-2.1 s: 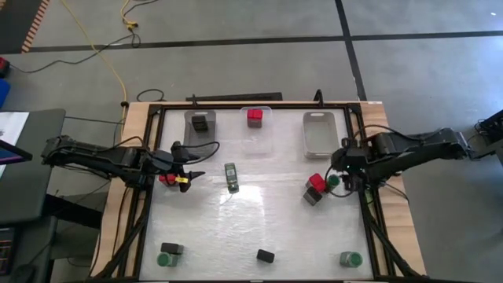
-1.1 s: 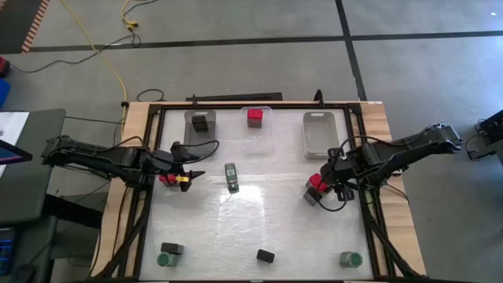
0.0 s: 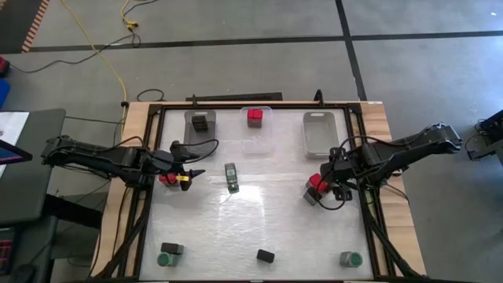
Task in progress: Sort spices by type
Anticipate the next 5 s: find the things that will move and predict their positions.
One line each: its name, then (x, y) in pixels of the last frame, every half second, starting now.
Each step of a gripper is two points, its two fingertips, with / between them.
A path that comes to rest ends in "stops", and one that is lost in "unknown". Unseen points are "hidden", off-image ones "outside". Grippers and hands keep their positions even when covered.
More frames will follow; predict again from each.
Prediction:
robot's right gripper: (331, 189)/(329, 169) (335, 188)/(329, 169) (336, 192)/(329, 174) (335, 192)/(329, 177) (334, 190)/(330, 179) (344, 185)/(341, 174) (338, 175)/(338, 163) (327, 143)/(329, 131) (319, 131)/(319, 121) stops

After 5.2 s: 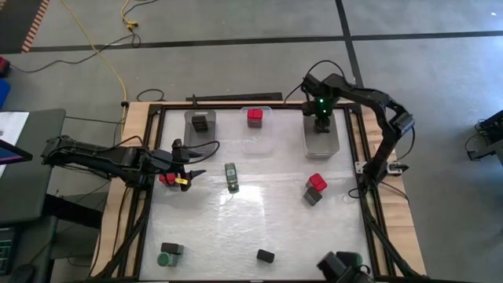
robot's right gripper: (321, 128)/(321, 119) (324, 128)/(324, 119) (326, 129)/(327, 120) (323, 127)/(324, 117) (324, 127)/(325, 117) (324, 127)/(325, 117) (324, 127)/(325, 117) (323, 128)/(325, 116) (322, 124)/(325, 110) (318, 118)/(327, 105) (314, 139)/(325, 127)

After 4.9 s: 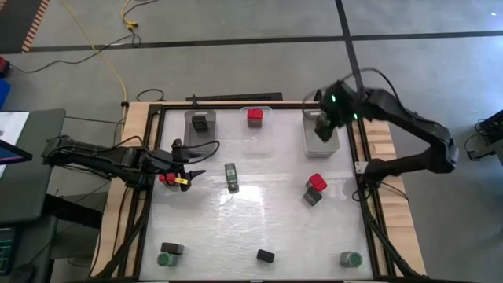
robot's left gripper: (202, 156)/(206, 170) (202, 156)/(206, 170) (202, 156)/(206, 170) (202, 156)/(206, 170) (209, 157)/(214, 171) (214, 158)/(220, 173) (209, 185)/(215, 201) (189, 216)/(193, 234) (169, 238)/(170, 257) (163, 251)/(161, 270) (163, 251)/(162, 270)
robot's right gripper: (314, 132)/(325, 120) (308, 161)/(320, 149) (295, 171)/(306, 159) (286, 180)/(296, 167) (285, 179)/(296, 166) (286, 180)/(296, 166) (286, 181)/(296, 167) (287, 187)/(296, 173) stops

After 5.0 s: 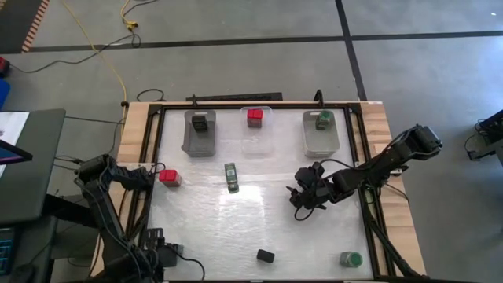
robot's left gripper: (163, 251)/(162, 270) (166, 251)/(165, 270) (166, 251)/(165, 271) (166, 253)/(164, 272) (165, 252)/(164, 272) (166, 254)/(165, 269) (164, 256)/(163, 269) (171, 242)/(170, 256) (212, 194)/(213, 207) (245, 166)/(245, 178) (257, 163)/(258, 173)
robot's right gripper: (287, 187)/(296, 174) (287, 187)/(296, 174) (287, 187)/(297, 174) (287, 187)/(296, 174) (286, 187)/(296, 174) (286, 187)/(296, 174) (286, 187)/(296, 174) (287, 187)/(296, 174) (286, 187)/(296, 173) (296, 180)/(306, 167) (317, 186)/(329, 175)

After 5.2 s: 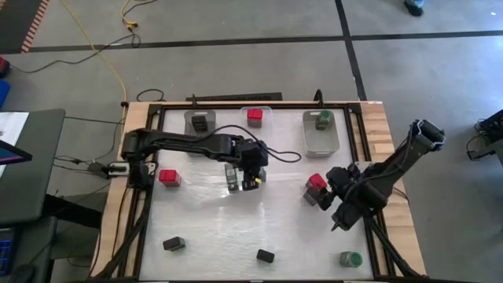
robot's left gripper: (258, 166)/(259, 176) (256, 168)/(257, 179) (255, 169)/(258, 179) (255, 169)/(258, 180) (254, 166)/(258, 180) (239, 153)/(243, 168) (218, 166)/(221, 180) (204, 168)/(205, 181) stops
robot's right gripper: (316, 183)/(328, 172) (315, 179)/(327, 168) (315, 180)/(327, 168) (315, 179)/(326, 167) (314, 179)/(326, 167) (308, 176)/(319, 164) (301, 174)/(311, 161) (275, 163)/(280, 147) (258, 168)/(259, 152) (254, 180)/(254, 164) (256, 180)/(258, 165)

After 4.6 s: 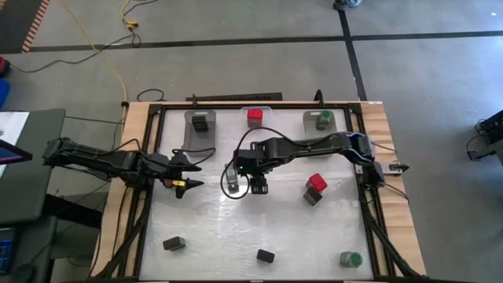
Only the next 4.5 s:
green-lidded spice jar: hidden hidden hidden (255, 178) (257, 178) hidden hidden hidden hidden (313, 121)
robot's right gripper: (253, 181)/(254, 165) (258, 180)/(259, 165) (257, 182)/(256, 167) (258, 184)/(256, 170) (258, 182)/(256, 172) (276, 171)/(274, 160) (312, 142)/(310, 131) (316, 130)/(314, 120) (312, 130)/(310, 120) (311, 126)/(310, 116)

